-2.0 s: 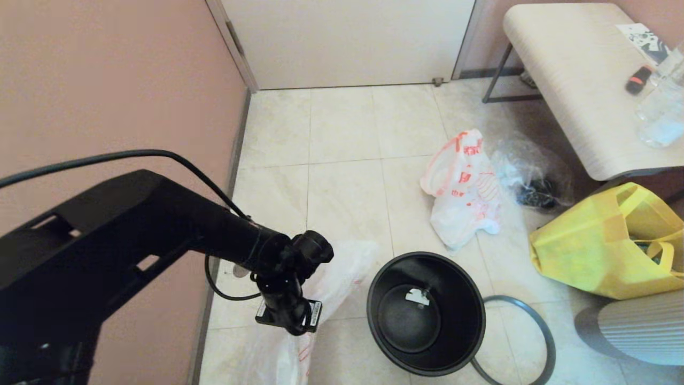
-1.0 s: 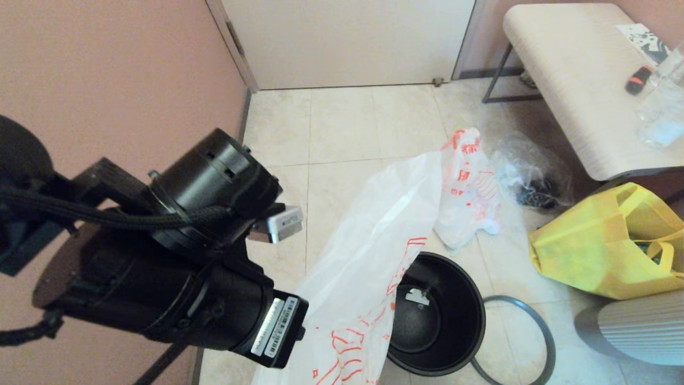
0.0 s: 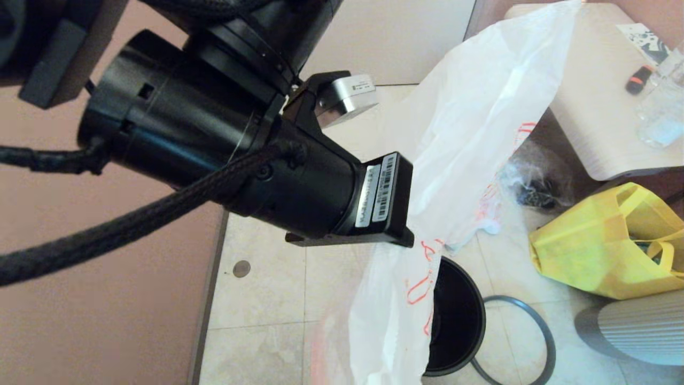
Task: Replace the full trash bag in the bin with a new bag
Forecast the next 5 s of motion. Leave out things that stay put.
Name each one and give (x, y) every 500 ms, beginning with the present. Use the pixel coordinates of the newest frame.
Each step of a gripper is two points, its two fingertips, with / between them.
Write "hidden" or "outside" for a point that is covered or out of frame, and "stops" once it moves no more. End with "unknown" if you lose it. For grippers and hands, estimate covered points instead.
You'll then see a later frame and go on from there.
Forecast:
white plastic bag with red print: (430, 207) (458, 201) (478, 211) (469, 208) (460, 205) (454, 201) (450, 190) (446, 192) (470, 227) (524, 275) (543, 284)
robot's left gripper: (411, 242)/(413, 242) (459, 172)/(461, 172) (468, 146)/(470, 145) (458, 140)/(460, 139) (454, 137)/(456, 136) (450, 134)/(452, 133) (434, 130)/(435, 129) (420, 136)/(421, 135) (421, 160)/(423, 160) (431, 213)/(433, 212) (436, 239)/(437, 239)
robot's right gripper: outside outside (644, 302)/(645, 302) (588, 340)/(618, 320) (563, 381)/(601, 334) (509, 353)/(553, 302) (480, 265)/(524, 237) (497, 227)/(499, 226) (542, 238)/(543, 238) (624, 277)/(625, 277) outside

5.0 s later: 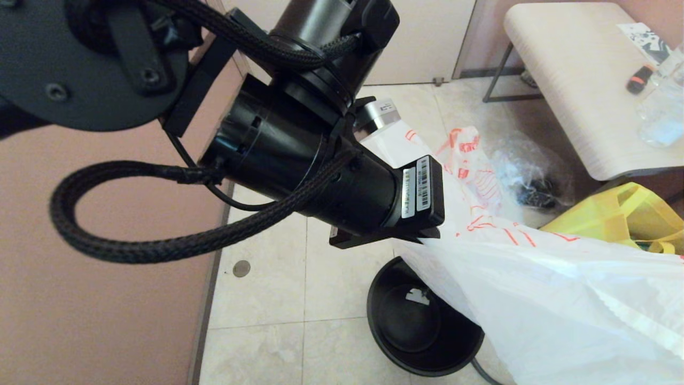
white plastic bag with red print: (543, 284) (541, 282) (541, 289) (541, 295) (545, 308) (541, 303) (529, 298) (527, 307) (521, 309) (503, 304) (487, 300)
robot's left gripper: (436, 239)/(437, 239) (420, 242)/(421, 242) (416, 234)/(418, 234) (411, 252)/(413, 252) (391, 243)/(392, 243) (378, 240)/(379, 240) (374, 249)/(375, 249) (416, 278)/(417, 278) (411, 298)/(412, 298) (398, 289)/(399, 289) (387, 282)/(388, 282)
robot's right gripper: outside outside outside outside outside (637, 297)/(638, 297) (601, 279)/(602, 279) (597, 293)/(598, 293) (574, 262)/(574, 263) (539, 255)/(539, 255) (515, 261)/(516, 261)

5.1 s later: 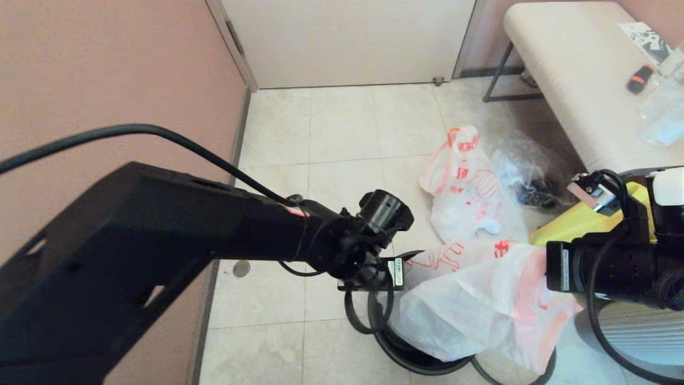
white plastic bag with red print: (484, 299) (474, 297) (460, 295) (445, 291) (424, 286) (417, 290) (431, 294) (440, 298) (447, 300) stops
robot's left gripper: (381, 281)/(382, 281) (329, 280)/(330, 280) (292, 290)/(293, 290) (268, 284)/(269, 284) (267, 285)/(268, 285) (272, 288)/(273, 288) (277, 279)/(278, 279) (290, 275)/(291, 275) (298, 275)/(299, 274) stops
robot's right gripper: (507, 257)/(508, 257) (470, 247)/(471, 247) (431, 243)/(432, 243) (392, 237)/(393, 237) (369, 237)/(369, 237) (367, 250)/(380, 236) (386, 253)/(421, 226) (432, 287)/(472, 246) (439, 287)/(478, 245) (448, 294)/(496, 252) (440, 282)/(487, 243)

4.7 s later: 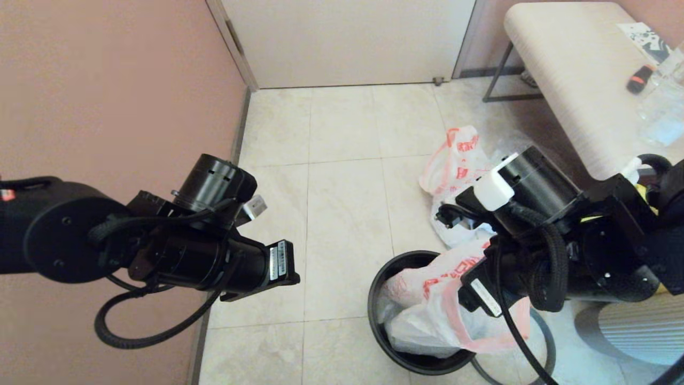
white plastic bag with red print: (453, 302) (450, 296) (447, 291) (427, 282) (418, 279) (416, 278) (416, 284) (422, 290) (429, 295) (438, 304) (439, 315)
robot's left gripper: (295, 279)/(296, 279) (302, 271)/(303, 270) (304, 264)/(304, 264) (286, 248)/(292, 245) (284, 251)/(306, 244) (307, 267)/(335, 269) (297, 271)/(327, 271) (308, 275)/(338, 274) (304, 276)/(333, 274) stops
robot's right gripper: (449, 288)/(499, 246) (432, 266)/(480, 231) (388, 251)/(433, 220) (341, 247)/(384, 217) (336, 258)/(377, 228) (331, 250)/(372, 222) (350, 260)/(391, 228) (382, 282)/(419, 242) (406, 297)/(433, 244) (428, 304)/(452, 244) (473, 311)/(490, 244)

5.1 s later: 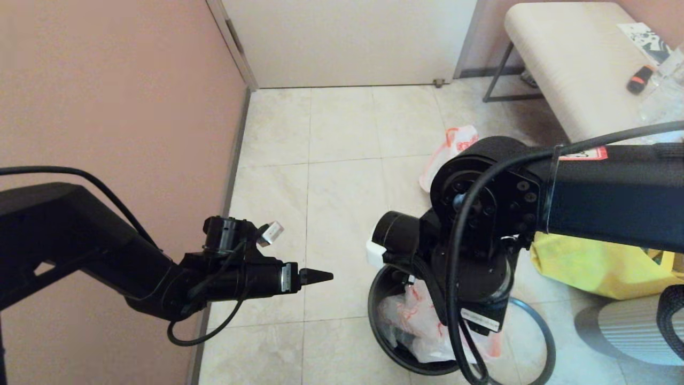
white plastic bag with red print: (439, 317) (442, 305) (456, 296) (458, 294) (419, 294) (383, 292) (385, 296) (382, 296) stops
robot's left gripper: (302, 279)/(332, 277) (294, 286)/(326, 282) (256, 293)/(295, 286) (243, 301)/(284, 290) (204, 277)/(235, 261) (188, 274)/(209, 260) (224, 273)/(255, 267) (247, 272)/(275, 274) (261, 266)/(278, 267) (266, 270)/(283, 270) (280, 272)/(301, 274)
robot's right gripper: (482, 312)/(499, 244) (488, 299)/(531, 240) (478, 281)/(554, 251) (460, 303)/(527, 267) (350, 267)/(406, 236) (291, 274)/(344, 242) (300, 280)/(349, 247) (296, 284)/(345, 251) (289, 279)/(340, 244) (285, 284)/(336, 248) (305, 288)/(354, 252)

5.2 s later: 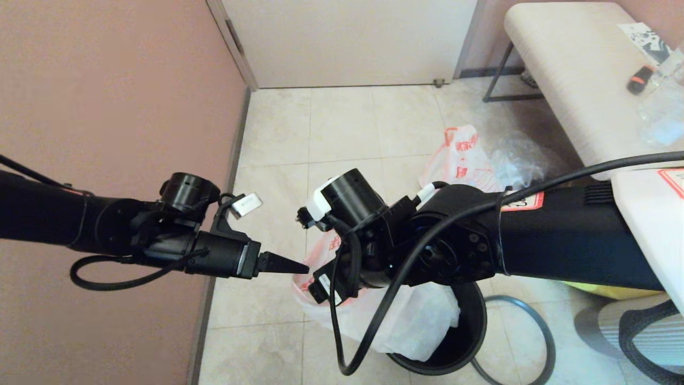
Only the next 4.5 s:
white plastic bag with red print: (378, 296) (375, 292) (376, 287) (380, 287) (379, 288) (378, 290) (378, 290) (379, 290) (384, 288) (407, 279)
robot's left gripper: (285, 269)/(307, 272) (281, 279)/(308, 284) (284, 283)/(317, 289) (291, 281)/(326, 282) (310, 287)/(312, 287) (316, 299)/(317, 299) (315, 300)/(316, 300) (316, 295)/(317, 295) (314, 291)/(315, 291) (343, 271)/(344, 271)
robot's right gripper: (310, 287)/(360, 252) (327, 277)/(379, 246) (381, 258)/(435, 239) (416, 239)/(472, 234) (411, 252)/(466, 254) (390, 232)/(442, 243) (385, 228)/(431, 238) (402, 258)/(447, 263) (427, 271)/(433, 272) (472, 265)/(473, 266)

